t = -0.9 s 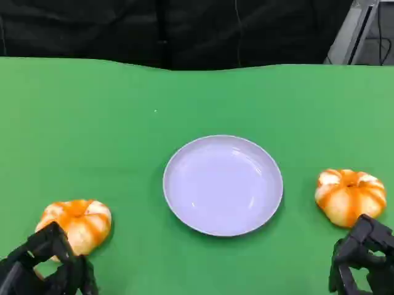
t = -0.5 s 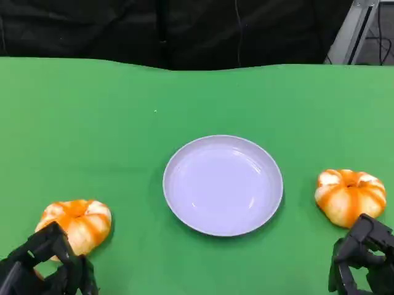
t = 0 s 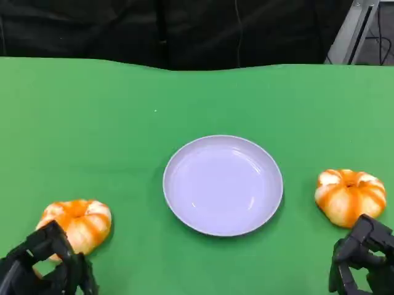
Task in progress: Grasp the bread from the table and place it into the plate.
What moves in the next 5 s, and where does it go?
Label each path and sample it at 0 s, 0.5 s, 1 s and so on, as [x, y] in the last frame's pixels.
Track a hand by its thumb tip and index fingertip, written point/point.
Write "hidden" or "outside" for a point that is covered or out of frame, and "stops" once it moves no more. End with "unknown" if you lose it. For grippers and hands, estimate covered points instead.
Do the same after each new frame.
orange striped bread roll: [74, 230] [74, 230] [74, 230] [73, 230] [72, 229] [71, 228] [69, 227] [70, 213] [100, 168] [139, 139] [179, 134]
left robot hand: [81, 256]/[72, 261] [103, 273]/[101, 211] [96, 267]/[103, 188] [92, 253]/[98, 190] [95, 251]/[95, 197] [93, 247]/[96, 200] [91, 243]/[96, 204] [89, 228]/[101, 197] [117, 191]/[133, 170] [157, 166]/[172, 152] [200, 162]/[215, 151]

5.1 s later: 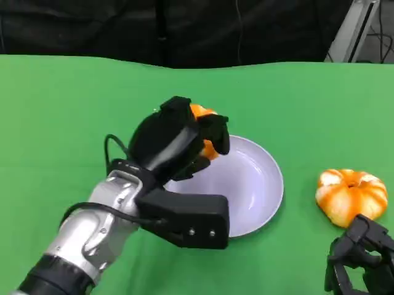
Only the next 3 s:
orange striped bread roll: [187, 135] [194, 156] [202, 177] [204, 187] stops
left robot hand: [208, 162]/[224, 152] [219, 182]/[234, 157] [229, 202]/[243, 163] [234, 212]/[248, 159] [220, 209]/[235, 162] [147, 253]/[167, 237] [86, 280]/[97, 275]

